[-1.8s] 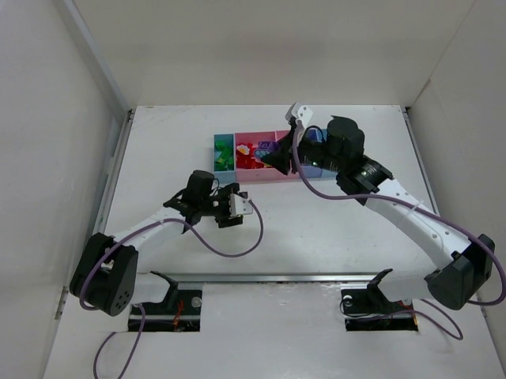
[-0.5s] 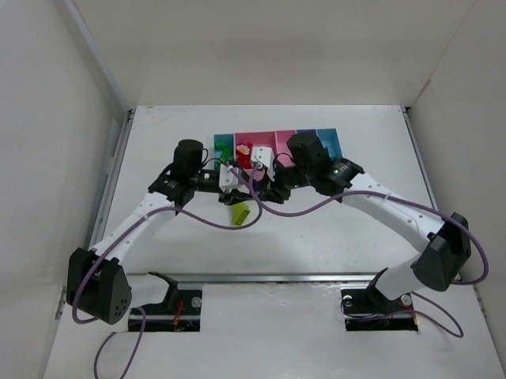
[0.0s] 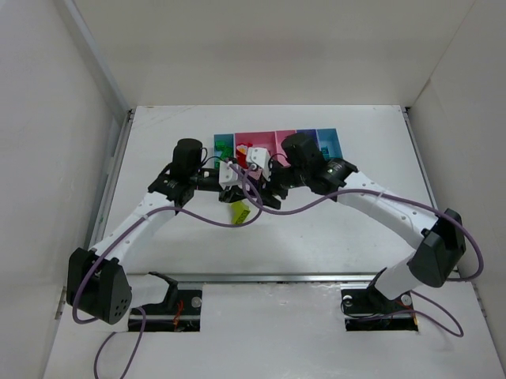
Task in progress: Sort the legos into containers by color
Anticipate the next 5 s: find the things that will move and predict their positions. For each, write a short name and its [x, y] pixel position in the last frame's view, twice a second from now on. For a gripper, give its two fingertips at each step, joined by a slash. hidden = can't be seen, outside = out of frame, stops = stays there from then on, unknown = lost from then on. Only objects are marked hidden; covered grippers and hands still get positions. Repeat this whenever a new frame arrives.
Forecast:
purple lego piece: hidden hidden [251, 175] [248, 168] [246, 167] [249, 173] [253, 173] [313, 160] hidden hidden [313, 160]
small square lime lego: hidden hidden [254, 191] [269, 196] [277, 189] [277, 189] [277, 189] [277, 189] [277, 190] [278, 192] [277, 194]
robot's left gripper: [257, 184]/[257, 193] [256, 182]/[256, 192] [254, 171]/[254, 181] [239, 158]/[242, 167] [244, 167]/[246, 175] [248, 173]/[249, 181] [241, 155]/[251, 183] [241, 181]/[245, 211] [236, 195]/[237, 223] [234, 202]/[235, 230] [233, 202]/[235, 230]
robot's right gripper: [255, 203]/[258, 181] [257, 198]/[260, 188] [260, 188]/[263, 178] [285, 169]/[288, 165] [264, 180]/[271, 159] [252, 179]/[253, 171] [281, 157]/[289, 151] [312, 147]/[322, 146] [294, 151]/[317, 145] [271, 197]/[289, 184] [271, 198]/[290, 186]

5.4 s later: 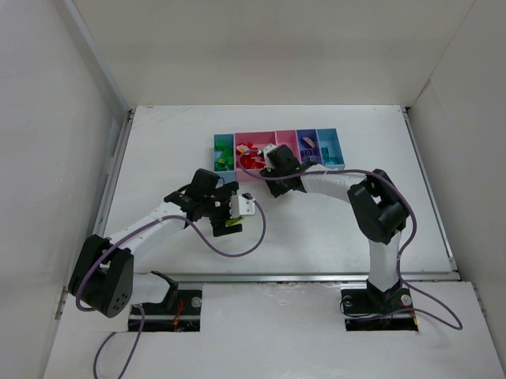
pale lime lego: hidden hidden hidden hidden hidden hidden hidden [238, 201] [244, 201] [245, 181] [259, 187]
lime lego brick: hidden hidden hidden hidden hidden hidden hidden hidden [239, 200] [241, 184] [252, 189]
lime lego brick: hidden hidden hidden hidden [239, 212] hidden hidden hidden hidden [238, 188] [246, 192]
long lime lego brick: [234, 220] [234, 220] [234, 220] [234, 220] [235, 218] hidden hidden hidden hidden [235, 190] [239, 193]
robot's left gripper: [233, 200]/[235, 229] [233, 198]/[235, 227] [232, 197]/[234, 226] [231, 197]/[234, 226] [216, 188]/[222, 218] [214, 198]/[220, 228] [219, 204]/[223, 233] [226, 197]/[229, 225] [230, 201]/[232, 212] [235, 183]/[236, 195] [249, 187]/[247, 201]
robot's right gripper: [273, 191]/[282, 185] [269, 187]/[279, 179] [285, 145]/[297, 143] [277, 147]/[300, 140] [243, 195]/[254, 176] [233, 213]/[245, 200] [233, 213]/[243, 200] [254, 192]/[267, 180] [254, 195]/[268, 182] [273, 189]/[282, 167] [261, 197]/[262, 168]

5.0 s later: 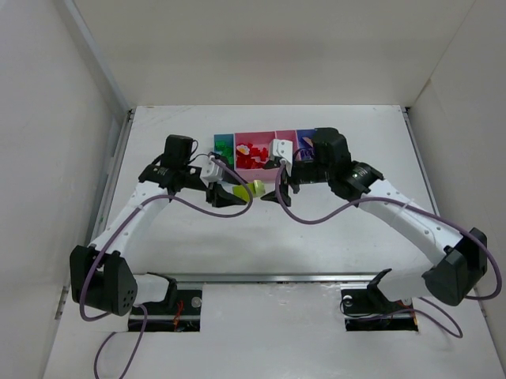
pale lime lego: [259, 187] [258, 185] [296, 144] [286, 134] [289, 148] [288, 148] [288, 148] hidden hidden hidden [288, 148]
lime lego brick: [252, 189] [251, 187] [246, 181] [243, 173] [245, 180] [252, 191] [251, 191] [264, 176] [278, 160] [283, 157] [283, 153]
lime lego brick: [246, 193] [244, 191] [242, 183] [241, 176] [242, 183] [246, 193] [245, 194] [246, 194] [245, 191] [244, 188] [244, 187]
long lime lego brick: [240, 193] [238, 191] [238, 183] [237, 176] [238, 183] [239, 193] [239, 194] [239, 194] [239, 191] stops
robot's left gripper: [249, 187]/[247, 201] [249, 186]/[247, 200] [243, 179]/[246, 190] [240, 173]/[245, 184] [244, 180]/[247, 192] [248, 190]/[248, 203] [248, 190]/[247, 203] [247, 185]/[247, 197] [244, 181]/[246, 191] stops
robot's right gripper: [260, 197]/[262, 169] [256, 192]/[256, 181] [292, 149]/[300, 146] [281, 138]/[293, 136] [276, 152]/[288, 137] [252, 202]/[248, 183] [251, 200]/[248, 188] [259, 188]/[258, 179] [277, 143]/[283, 139] [280, 148]/[296, 140] [251, 204]/[246, 175]

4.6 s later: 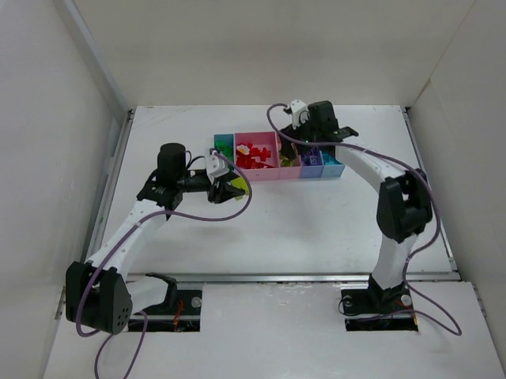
lime lego brick: [244, 187] [244, 187] [244, 187] [242, 188] [242, 190] [244, 190] [252, 189] [287, 195] [343, 202] [357, 207] [357, 207]
robot's right gripper: [280, 153]/[295, 142] [251, 207]/[244, 179] [243, 200]/[238, 173] [246, 200]/[242, 177] [249, 201]/[243, 175] [244, 201]/[238, 180] [246, 199]/[242, 183] [278, 163]/[278, 163] [281, 173]/[298, 159] [351, 164]/[376, 172] [353, 186]/[375, 200]

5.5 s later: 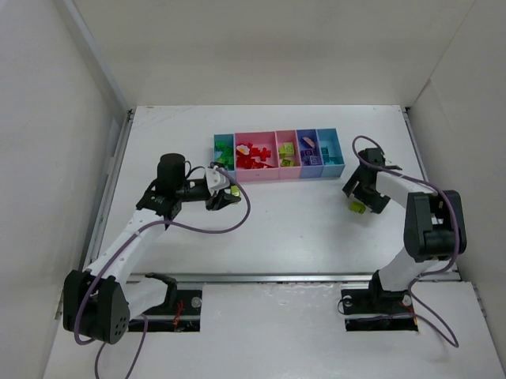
lime lego brick: [357, 207] [357, 207] [357, 207] hidden [289, 158] hidden hidden hidden hidden hidden hidden
long lime lego brick: [235, 194] [235, 194] [235, 194] [235, 190] [237, 186] [240, 180] [243, 172] [245, 165] [246, 162] [247, 163] [256, 156]
robot's left gripper: [239, 188]/[241, 197] [239, 188]/[241, 197] [239, 188]/[241, 197] [237, 183]/[240, 192] [240, 180]/[242, 189] [242, 176]/[242, 185] [248, 156]/[247, 167] [252, 159]/[251, 170] stops
robot's right gripper: [350, 196]/[371, 210] [350, 204]/[371, 216] [353, 206]/[366, 212] [298, 145]/[313, 145] [272, 150]/[295, 145] [274, 159]/[291, 141] [252, 193]/[251, 164] [240, 178]/[240, 152] [241, 182]/[242, 157] [243, 176]/[243, 163] [248, 175]/[249, 163]

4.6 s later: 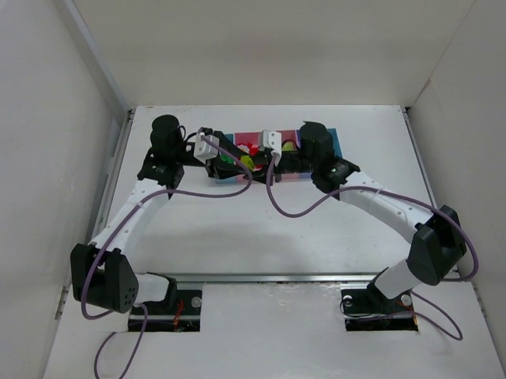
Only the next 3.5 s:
long lime lego brick: [247, 163] [258, 154] [269, 144] [282, 142] [290, 151] stops
robot's left gripper: [253, 159]/[252, 169] [254, 157]/[253, 167] [253, 147]/[251, 182] [234, 134]/[248, 163] [231, 138]/[246, 167] [183, 138]/[213, 149] [138, 177]/[168, 170] [138, 177]/[168, 170]
robot's right gripper: [242, 176]/[243, 164] [251, 174]/[252, 164] [269, 159]/[274, 151] [280, 150]/[287, 148] [276, 150]/[298, 147] [371, 105]/[396, 117] [415, 137]/[438, 156] [415, 134]/[439, 152]

